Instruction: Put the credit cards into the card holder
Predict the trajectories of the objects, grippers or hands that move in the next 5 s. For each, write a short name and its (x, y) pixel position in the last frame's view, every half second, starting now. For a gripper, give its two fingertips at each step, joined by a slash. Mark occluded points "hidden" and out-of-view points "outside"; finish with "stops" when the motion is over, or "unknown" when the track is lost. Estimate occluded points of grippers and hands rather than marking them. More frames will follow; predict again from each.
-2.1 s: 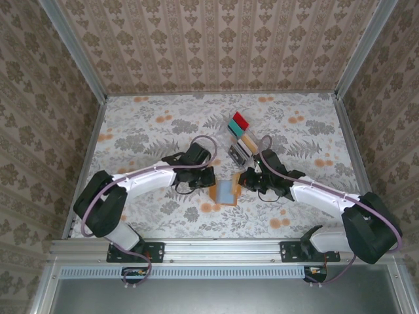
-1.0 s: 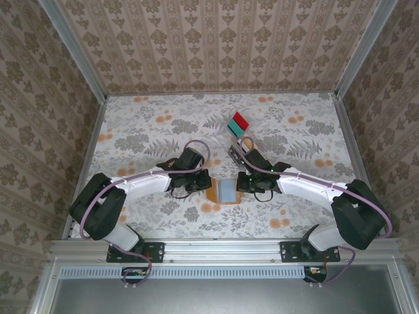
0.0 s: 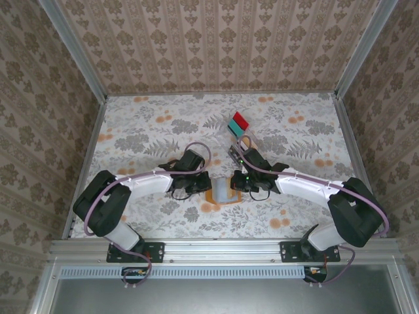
orange credit card: (231, 188) (230, 187) (224, 188) (224, 190) (223, 190) (231, 189) (246, 189) (251, 190) (250, 186) (235, 178) (225, 189)
robot's left gripper: (208, 187)/(209, 187) (209, 187)/(210, 187) (209, 187)/(210, 187) (201, 191)/(209, 188) (196, 187)/(211, 183) (208, 188)/(209, 188) stops
robot's right gripper: (232, 185)/(232, 185) (231, 184)/(231, 184) (224, 186)/(224, 186) (226, 189)/(226, 189) (226, 188)/(226, 188) (230, 187)/(230, 187) (250, 187)/(250, 187) (257, 188)/(257, 188) (258, 182)/(258, 182) (232, 175)/(232, 175) (228, 189)/(228, 189)

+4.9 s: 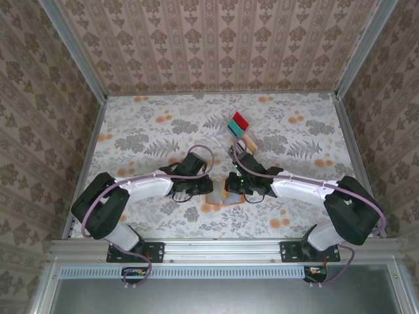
orange credit card: (225, 189) (223, 190) (221, 190) (219, 190) (218, 190) (215, 190) (214, 190) (213, 190) stops
robot's left gripper: (208, 189)/(211, 188) (201, 192)/(206, 191) stops
robot's right gripper: (227, 186)/(227, 186) (225, 189)/(225, 189) (223, 189)/(224, 189) (220, 187)/(220, 187) (221, 189)/(221, 189) (215, 188)/(217, 189) (220, 190)/(224, 191) (216, 189)/(218, 189) (214, 190)/(217, 190) stops

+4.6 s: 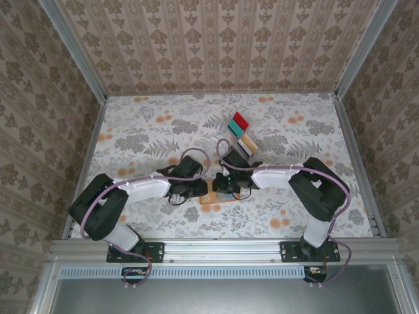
robot's left gripper: (199, 191)/(204, 191) (199, 192)/(204, 191) (200, 191)/(204, 190) (197, 190)/(205, 189) (195, 182)/(205, 181) stops
robot's right gripper: (214, 190)/(215, 190) (214, 189)/(217, 190) (228, 191)/(232, 191) (236, 163)/(245, 163) (242, 150)/(249, 148) (241, 150)/(248, 146) (243, 151)/(250, 146) (246, 149)/(250, 146) (248, 147)/(252, 144) (252, 145)/(255, 143) (254, 143)/(256, 142)

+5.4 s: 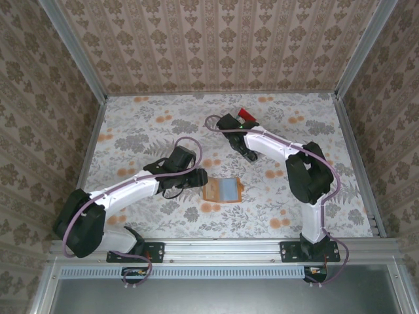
white card with black stripe: (248, 148) (249, 148) (250, 148) (251, 148) (250, 149) (250, 151) (249, 149) (248, 149) (236, 153) (220, 150) (218, 152)
robot's left gripper: (193, 180)/(204, 179) (193, 181)/(204, 179) (194, 182)/(205, 181) (194, 182)/(205, 181) (194, 182)/(205, 181) (194, 182)/(205, 181) (194, 181)/(205, 180) (192, 178)/(203, 176) (197, 159)/(207, 153) (211, 155)/(216, 149) (213, 151)/(213, 151)
robot's right gripper: (255, 141)/(255, 141) (253, 145)/(254, 144) (252, 146)/(254, 145) (252, 147)/(253, 146) (251, 147)/(252, 147) (250, 152)/(251, 151) (251, 148)/(251, 148) (254, 141)/(254, 141) (237, 155)/(237, 155) (224, 150)/(225, 151) (224, 154)/(225, 155)

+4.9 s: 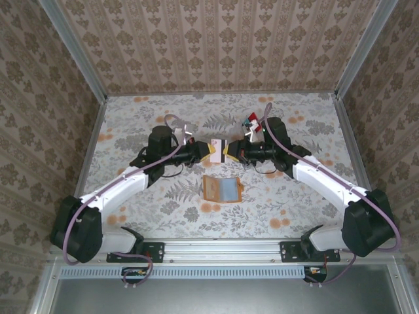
white card with black stripe: (219, 150) (215, 160) (212, 170) (212, 179) (212, 185) (210, 187) (214, 187) (215, 187) (214, 189) stops
robot's left gripper: (213, 151)/(213, 150) (205, 163)/(205, 163) (204, 170)/(204, 170) (210, 175)/(210, 175) (209, 182)/(209, 182) (208, 184)/(208, 184) (212, 183)/(212, 183) (211, 185)/(211, 185) (213, 187)/(213, 187) stops
robot's right gripper: (223, 152)/(224, 153) (229, 161)/(234, 164) (226, 176)/(232, 178) (227, 184)/(230, 185) (235, 184)/(239, 184) (245, 189)/(247, 190) stops

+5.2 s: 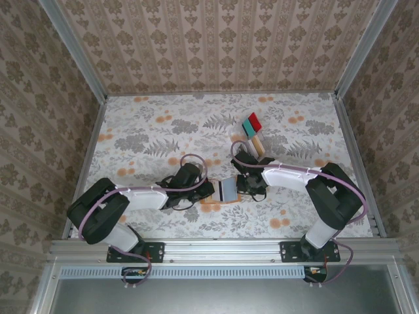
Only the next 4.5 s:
robot's right gripper: (244, 191)/(246, 191) (239, 183)/(244, 183) (233, 189)/(235, 189) (234, 189)/(236, 189) (234, 189)/(236, 189) (234, 188)/(236, 188) (234, 188)/(236, 188) (234, 188)/(236, 189) (234, 188)/(238, 189) (240, 188)/(243, 188)

